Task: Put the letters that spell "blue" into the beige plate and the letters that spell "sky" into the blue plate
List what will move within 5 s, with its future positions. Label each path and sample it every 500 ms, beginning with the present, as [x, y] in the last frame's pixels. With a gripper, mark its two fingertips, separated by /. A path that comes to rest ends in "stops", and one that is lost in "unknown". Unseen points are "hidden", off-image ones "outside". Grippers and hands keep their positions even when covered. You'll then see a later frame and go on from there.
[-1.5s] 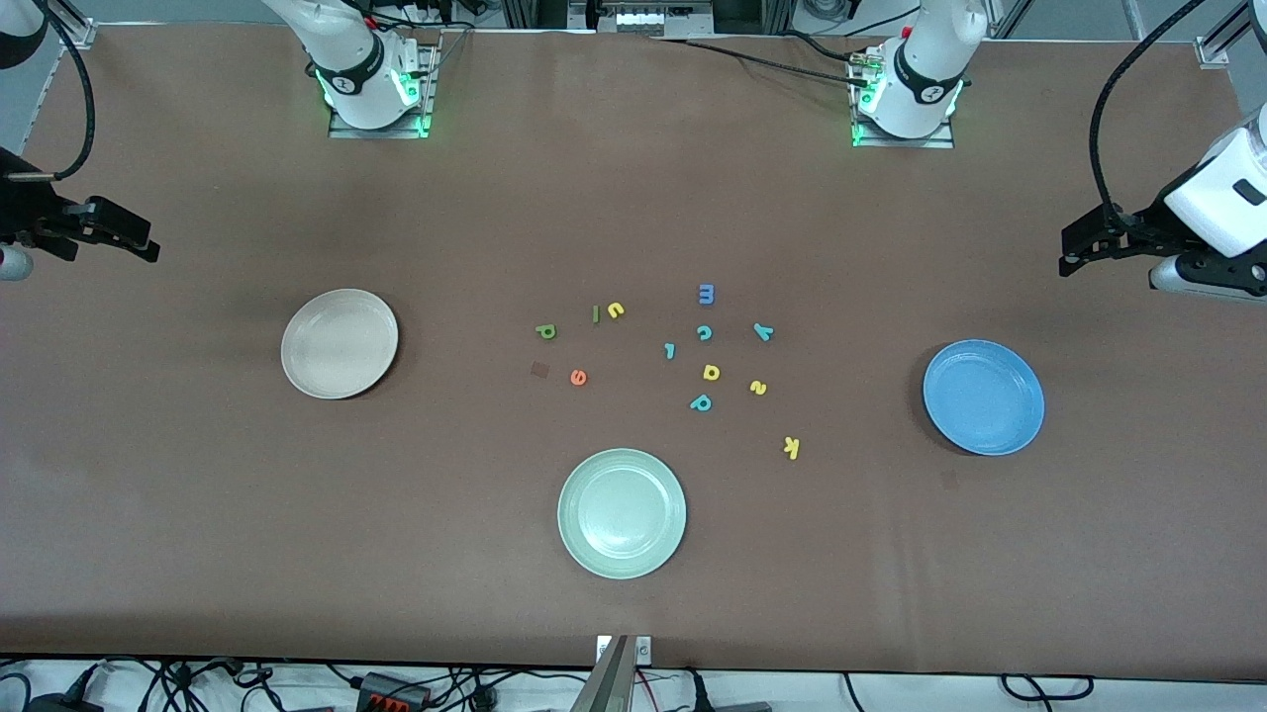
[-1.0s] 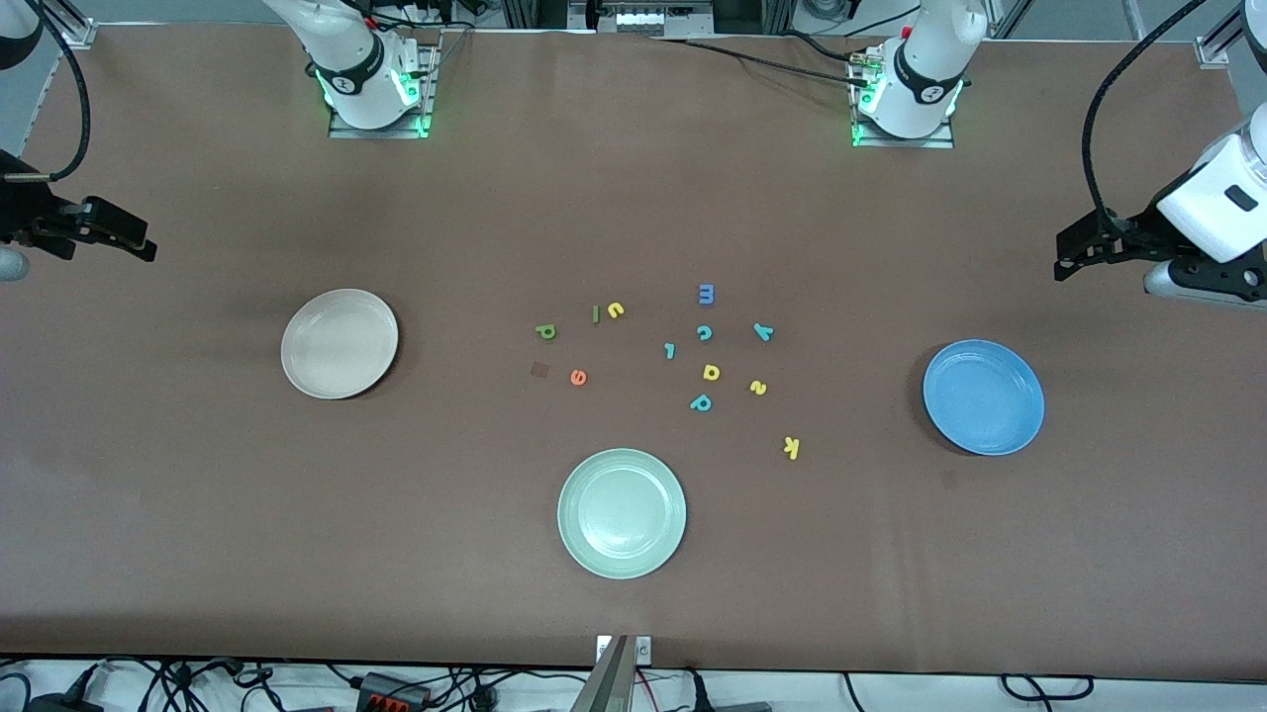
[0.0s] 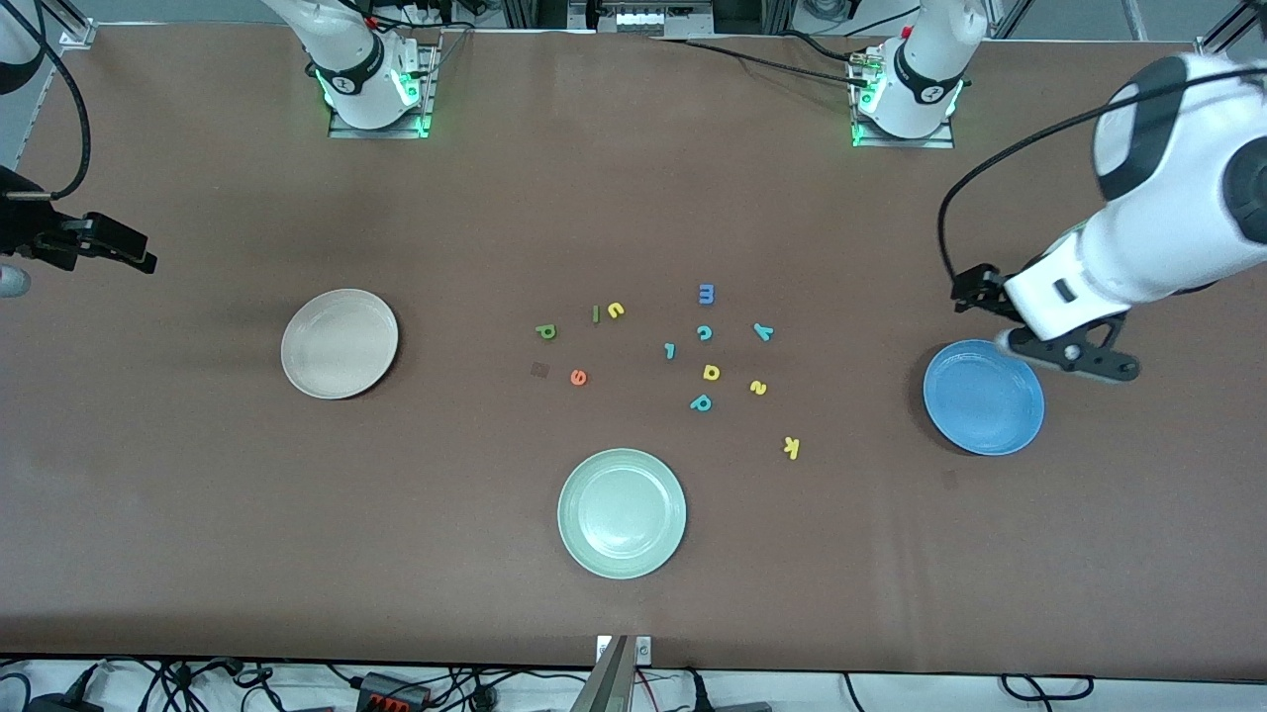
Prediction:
yellow letter k: [792, 447] [792, 447] [792, 447] [792, 447] hidden hidden hidden hidden hidden hidden [966, 403]
robot's left gripper: [960, 306]/[1030, 324] [910, 352]/[976, 373] [846, 414]/[903, 435] [790, 436]/[841, 457] [766, 431]/[813, 448] [785, 443]/[799, 448] [817, 436]/[830, 441] [913, 409]/[927, 413] [975, 397]/[988, 403] [953, 382]/[992, 399] [835, 368]/[887, 384]
robot's right gripper: [79, 265]/[152, 268] [148, 286]/[216, 283] [325, 307]/[387, 295] [441, 318]/[496, 303] [500, 315]/[550, 311] [512, 324]/[548, 321] [522, 327]/[558, 325] [525, 326]/[560, 325] [525, 329]/[560, 328] [528, 333]/[561, 332] [536, 334]/[555, 334]

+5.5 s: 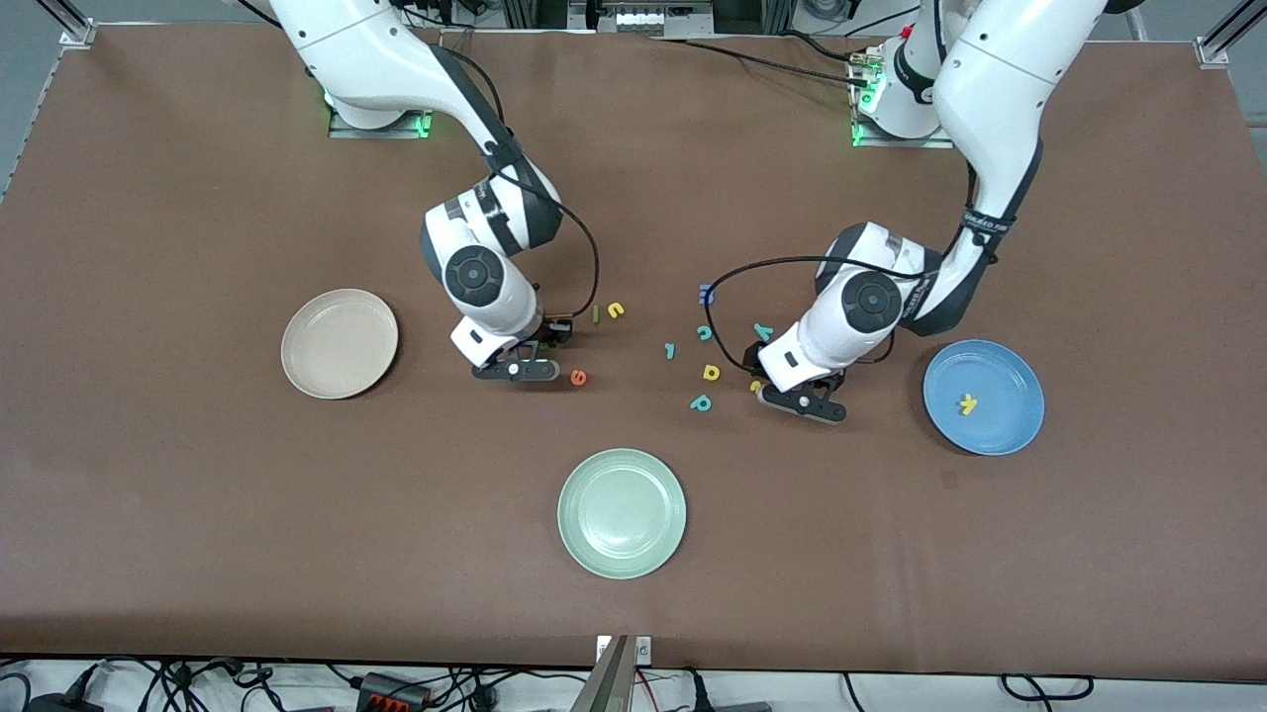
yellow letter s: [758, 388] hidden hidden hidden hidden hidden hidden hidden hidden hidden [972, 378]
robot's left gripper: [755, 371]/[804, 385] [738, 366]/[787, 381] [739, 374]/[787, 390] [741, 377]/[785, 393] [750, 384]/[767, 390] [761, 385]/[775, 390] [871, 371]/[886, 378] [964, 370]/[978, 379] [973, 365]/[990, 378] [924, 339]/[969, 373] [809, 323]/[861, 340]
robot's right gripper: [530, 344]/[549, 344] [415, 360]/[435, 360] [344, 343]/[365, 343] [325, 342]/[357, 341] [360, 365]/[415, 357] [478, 364]/[531, 360] [525, 376]/[576, 382] [555, 376]/[594, 385] [562, 379]/[589, 385] [568, 381]/[584, 385] [557, 386]/[572, 389]

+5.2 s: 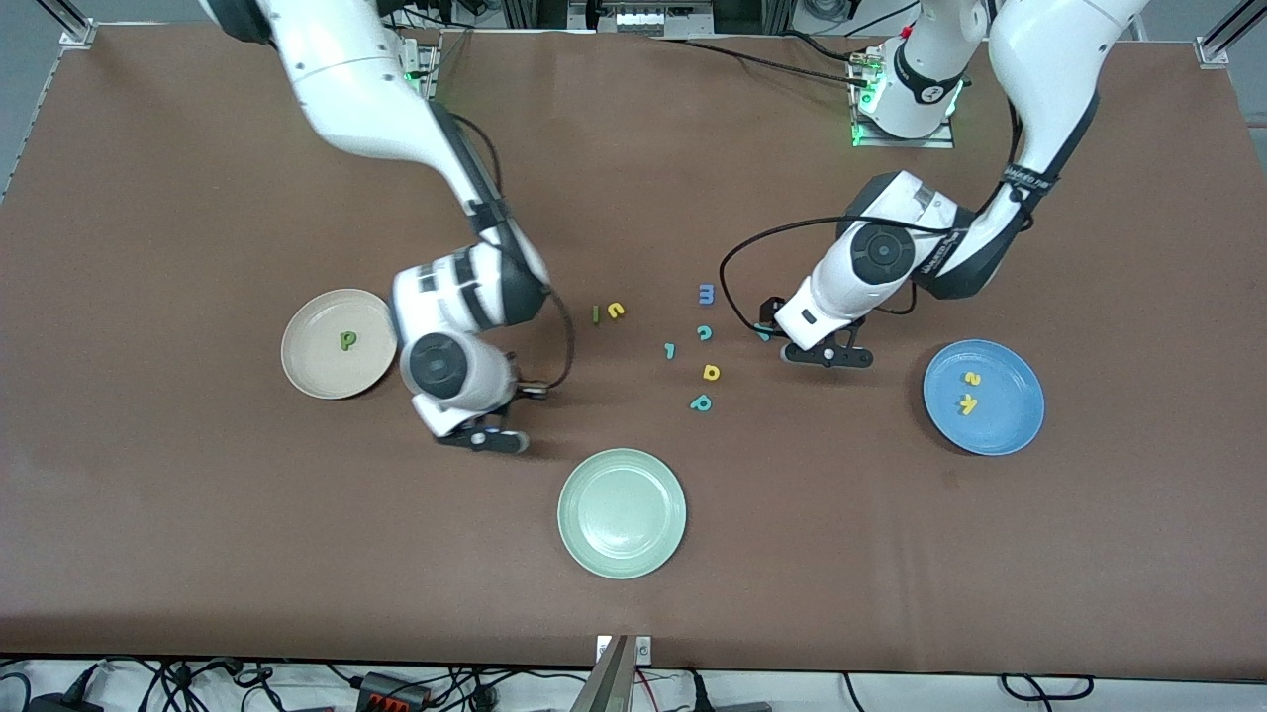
robot's left gripper: [773, 323]/[825, 326] [751, 321]/[799, 307] [747, 327]/[772, 318] [752, 333]/[774, 325] [759, 332]/[771, 328] [762, 336]/[774, 332] [802, 351]/[816, 350] [915, 388]/[929, 393] [982, 394]/[994, 402] [986, 394]/[1006, 409] [972, 368]/[1019, 409]
robot's right gripper: [504, 390]/[519, 392] [376, 368]/[392, 368] [347, 334]/[362, 333] [346, 336]/[376, 334] [439, 341]/[492, 331] [533, 335]/[583, 332] [568, 322]/[602, 320] [576, 321]/[601, 320] [577, 321]/[601, 320] [581, 319]/[603, 317] [586, 316]/[603, 315]

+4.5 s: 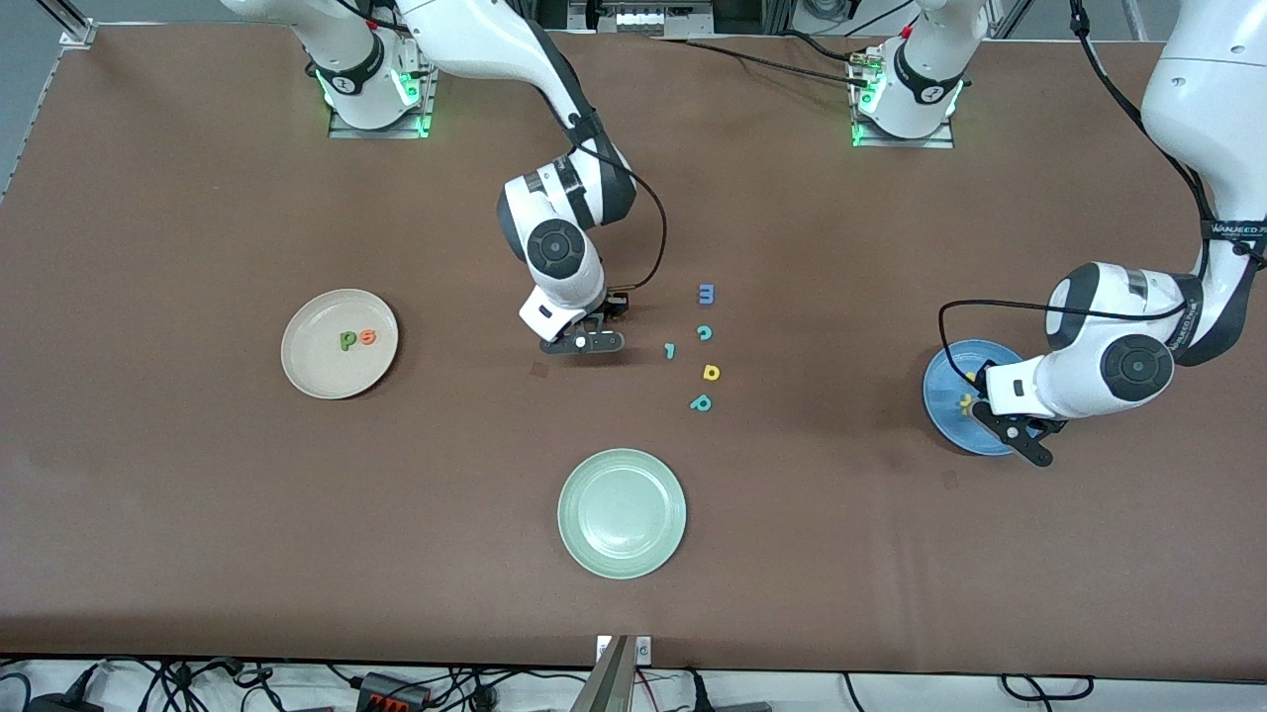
robot's left gripper: [984, 392]/[1006, 410] [973, 366]/[1021, 407] [980, 316]/[1038, 355] [1012, 307]/[1079, 327] [1039, 290]/[1115, 298] [1037, 270]/[1110, 270] [1028, 270]/[1101, 270] [1026, 263]/[1100, 265] [1044, 257]/[1120, 258] [1033, 284]/[1106, 285] [1050, 275]/[1129, 275]
robot's right gripper: [581, 319]/[603, 317] [586, 316]/[603, 314] [592, 316]/[597, 315] [537, 337]/[542, 337] [402, 347]/[408, 347] [368, 323]/[374, 322] [363, 335]/[396, 333] [472, 337]/[524, 327] [566, 317]/[615, 303] [592, 313]/[630, 301] [605, 312]/[631, 304]

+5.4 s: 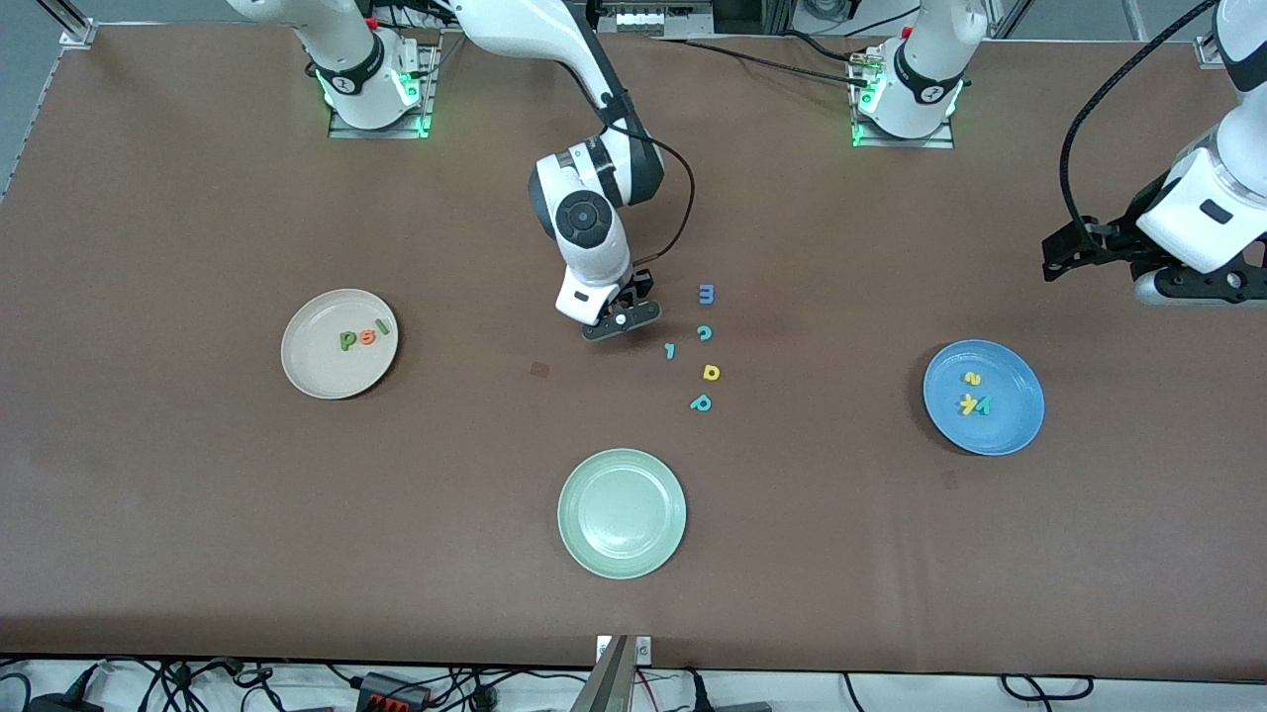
robot's right gripper: [606, 312]/[629, 304] [610, 311]/[623, 307] [563, 333]/[577, 330] [427, 352]/[441, 347] [344, 336]/[357, 330] [310, 340]/[322, 334] [302, 348]/[334, 333] [292, 364]/[339, 342] [306, 373]/[355, 354] [302, 373]/[358, 358] [269, 361]/[331, 350]

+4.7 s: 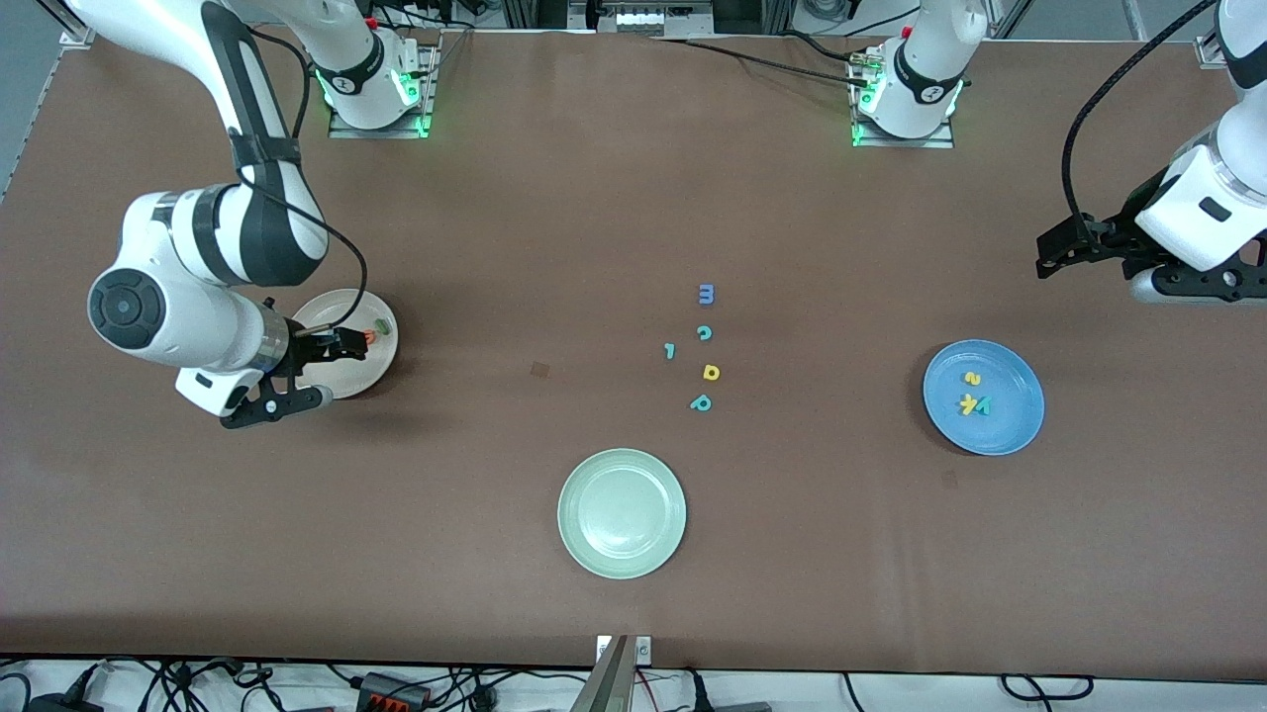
robot's right gripper: [301, 370]/[358, 355] [242, 347]/[306, 342] [125, 341]/[195, 348] [26, 287]/[105, 294] [49, 283]/[126, 289] [57, 262]/[134, 266] stops

